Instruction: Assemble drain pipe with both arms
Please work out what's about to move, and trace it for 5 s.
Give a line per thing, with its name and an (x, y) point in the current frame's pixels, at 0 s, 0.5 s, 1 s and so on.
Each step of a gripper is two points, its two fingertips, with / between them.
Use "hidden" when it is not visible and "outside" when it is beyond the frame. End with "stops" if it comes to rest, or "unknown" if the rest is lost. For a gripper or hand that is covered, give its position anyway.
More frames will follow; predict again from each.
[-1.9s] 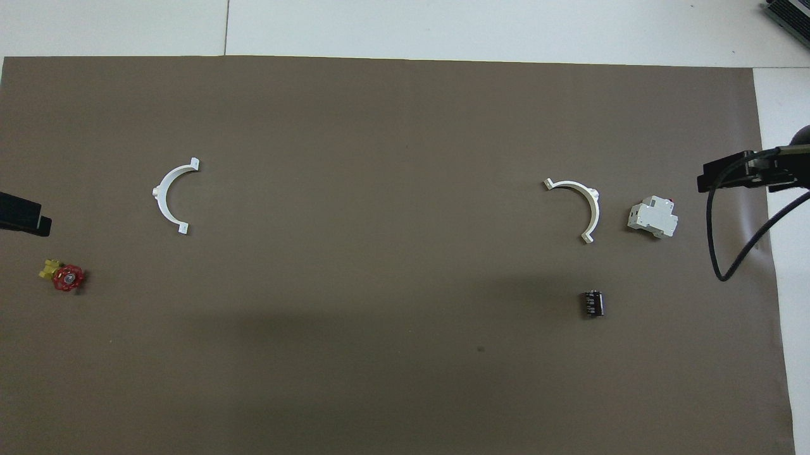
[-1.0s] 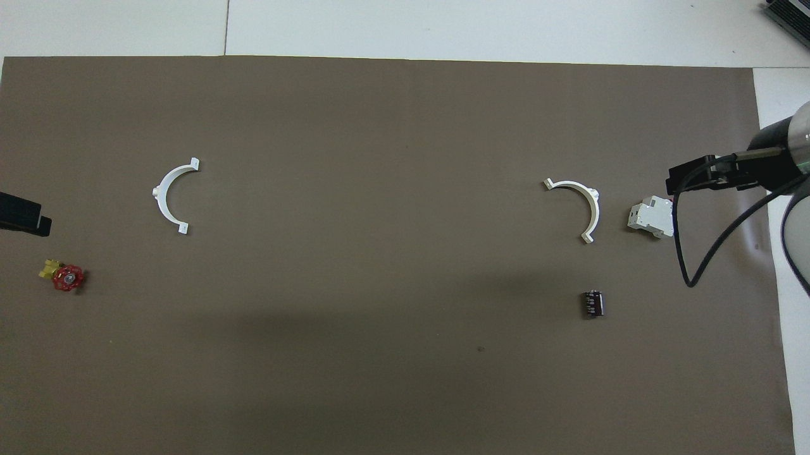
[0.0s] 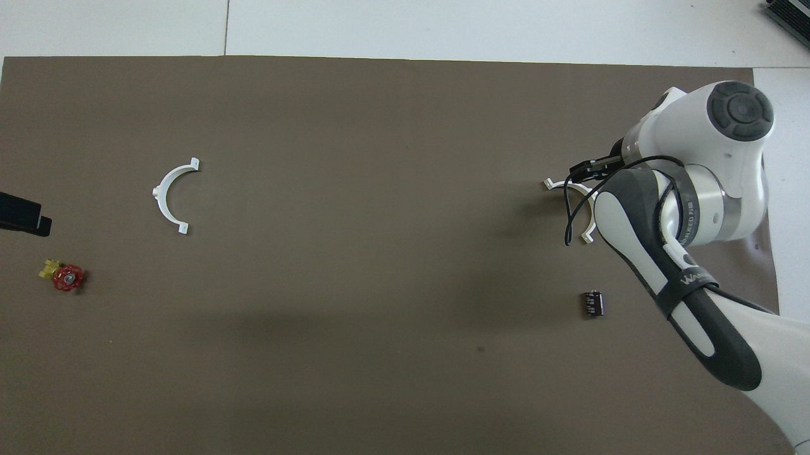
white half-ring pipe clamp: (573, 210) (573, 210) (573, 210) (573, 210) (573, 210) (569, 211) (567, 198) (535, 181) (472, 183) (421, 195) (403, 200)
robot's right gripper: (625, 168)/(580, 176) (612, 189)/(575, 199) (619, 201)/(585, 211) (610, 203)/(582, 211) (601, 206)/(583, 212) (592, 206)/(587, 208) (593, 193)/(590, 194) (557, 185)/(553, 184) (488, 195)/(485, 194) (431, 210)/(428, 209) (412, 214)/(409, 212)

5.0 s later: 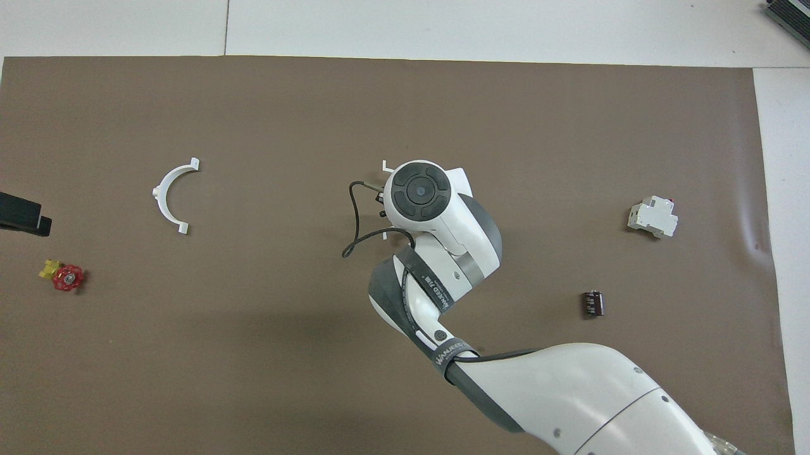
robot's left gripper: (34, 223)/outside (34, 223)/outside (34, 223)/outside (37, 224)/outside (52, 210)/outside (101, 192)/(40, 192) (150, 182)/(100, 181) (171, 174)/(125, 174) (161, 177)/(119, 176) (169, 188)/(131, 187) (159, 190)/(148, 190)
robot's right gripper: (412, 214)/(409, 212) (401, 215)/(399, 214) (408, 216)/(387, 206) (426, 212)/(391, 197) (535, 161)/(490, 151) (696, 168)/(632, 161) (752, 192)/(682, 191) (776, 212)/(708, 212) (749, 197)/(682, 199) (744, 184)/(678, 186) (770, 192)/(701, 192)

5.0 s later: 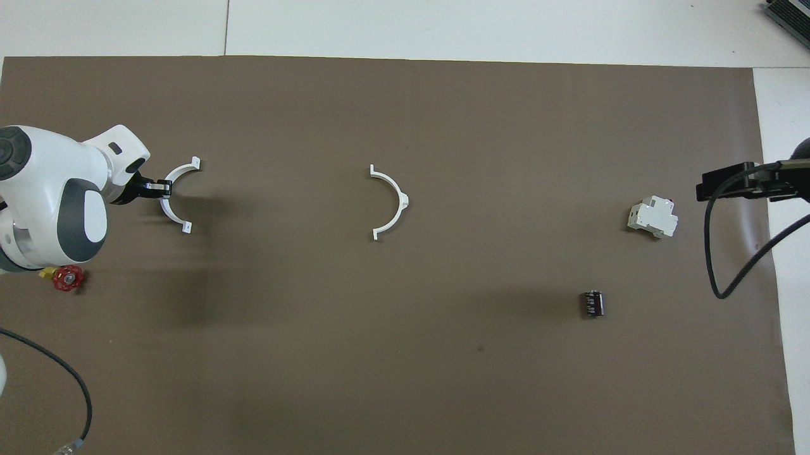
white half-ring pipe clamp: (177, 195) (203, 181) (264, 184) (322, 192) (344, 196) (349, 197) (353, 200) stops
robot's left gripper: (158, 190)/(149, 190) (183, 175)/(173, 174) (247, 176)/(237, 176) (307, 194)/(298, 195) (331, 196)/(322, 197) (333, 197)/(323, 198) (340, 201)/(331, 202) (341, 202)/(332, 203) (341, 202)/(332, 203) (353, 205)/(325, 207) (360, 198)/(316, 202)

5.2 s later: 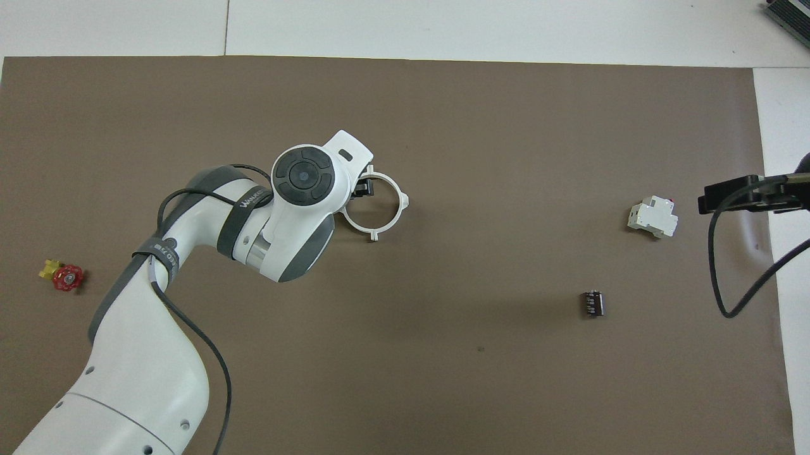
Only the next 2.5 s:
robot's left gripper: (353, 190)/(309, 195) (291, 177)/(242, 182) (208, 187)/(152, 184) (119, 198)/(57, 190) (71, 193)/outside (72, 213)/outside

